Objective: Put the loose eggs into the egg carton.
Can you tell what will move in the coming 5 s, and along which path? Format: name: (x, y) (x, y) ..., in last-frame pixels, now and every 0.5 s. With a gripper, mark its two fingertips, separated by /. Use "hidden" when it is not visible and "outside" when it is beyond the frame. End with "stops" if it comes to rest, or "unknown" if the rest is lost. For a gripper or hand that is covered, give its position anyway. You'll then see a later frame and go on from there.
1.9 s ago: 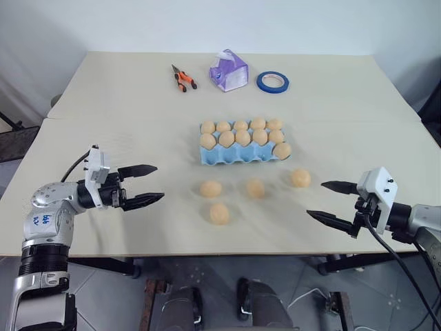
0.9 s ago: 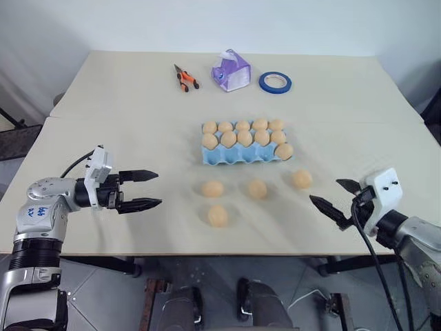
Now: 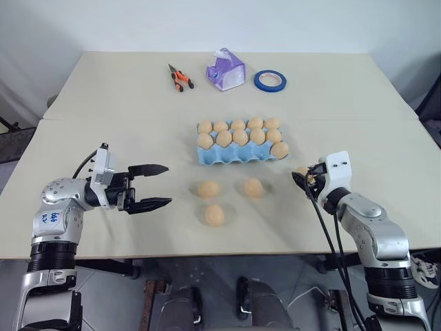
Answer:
brown egg: (303, 175) (269, 132) (266, 139) (263, 147) (261, 150) (262, 150) (260, 150) (258, 149) (255, 148) (260, 150) (260, 150)
brown egg: (253, 188) (252, 188) (253, 188) (254, 188) (253, 188) (253, 188) (251, 183) (245, 160) (238, 154) (242, 153) (242, 153)
left gripper: (169, 168)/(172, 199) (170, 168)/(175, 199) (168, 166)/(173, 196) (166, 164)/(172, 194) (161, 165)/(166, 195) (156, 169)/(160, 200) (155, 171)/(159, 202) (155, 171)/(161, 202) stops
right gripper: (309, 168)/(291, 172) (277, 126)/(260, 132) (286, 148)/(269, 162) (296, 170)/(278, 192) (296, 174)/(279, 201) (267, 171)/(249, 193) (253, 171)/(240, 184) (251, 147)/(236, 159) (249, 129)/(228, 145) (266, 157)/(249, 182) (277, 195)/(269, 227)

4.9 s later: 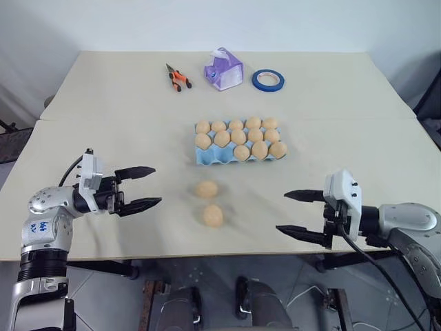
brown egg: (260, 150) (263, 150) (262, 150) (264, 150) (266, 151) stops
brown egg: (241, 153) (245, 153) (244, 153) (246, 153) (248, 153) stops
brown egg: (213, 216) (216, 217) (215, 216) (216, 216) (217, 214) (221, 185) (232, 155) (236, 143) (232, 154) stops
brown egg: (207, 190) (209, 190) (209, 189) (211, 189) (212, 188) stops
left gripper: (156, 170)/(162, 199) (164, 175)/(170, 206) (191, 189)/(205, 217) (213, 204)/(232, 227) (214, 203)/(231, 221) (216, 175)/(236, 193) (226, 147)/(245, 161) (231, 130)/(250, 143) (216, 148)/(234, 166) (189, 176)/(202, 199) (191, 171)/(206, 194)
right gripper: (283, 195)/(275, 227) (254, 196)/(243, 228) (270, 189)/(261, 220) (283, 183)/(275, 213) (285, 182)/(274, 211) (285, 181)/(274, 209) (284, 181)/(272, 208) (284, 181)/(271, 208) (285, 182)/(272, 209) (288, 185)/(275, 214) (295, 194)/(284, 224)

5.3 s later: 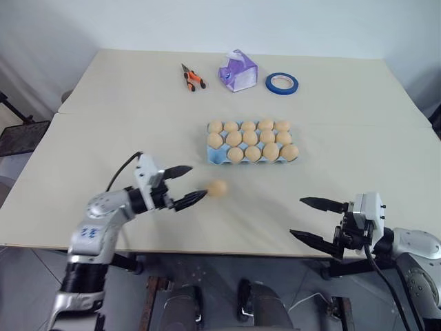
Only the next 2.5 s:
brown egg: (217, 188) (218, 170) (218, 147) (215, 138) (216, 154) (211, 155)
left gripper: (193, 168)/(208, 191) (209, 145)/(225, 162) (218, 131)/(231, 142) (218, 126)/(231, 134) (217, 137)/(235, 152) (196, 174)/(208, 197)
right gripper: (299, 200)/(289, 230) (300, 199)/(289, 229) (301, 200)/(289, 229) (302, 202)/(289, 230) (304, 205)/(289, 232) (302, 189)/(287, 217)

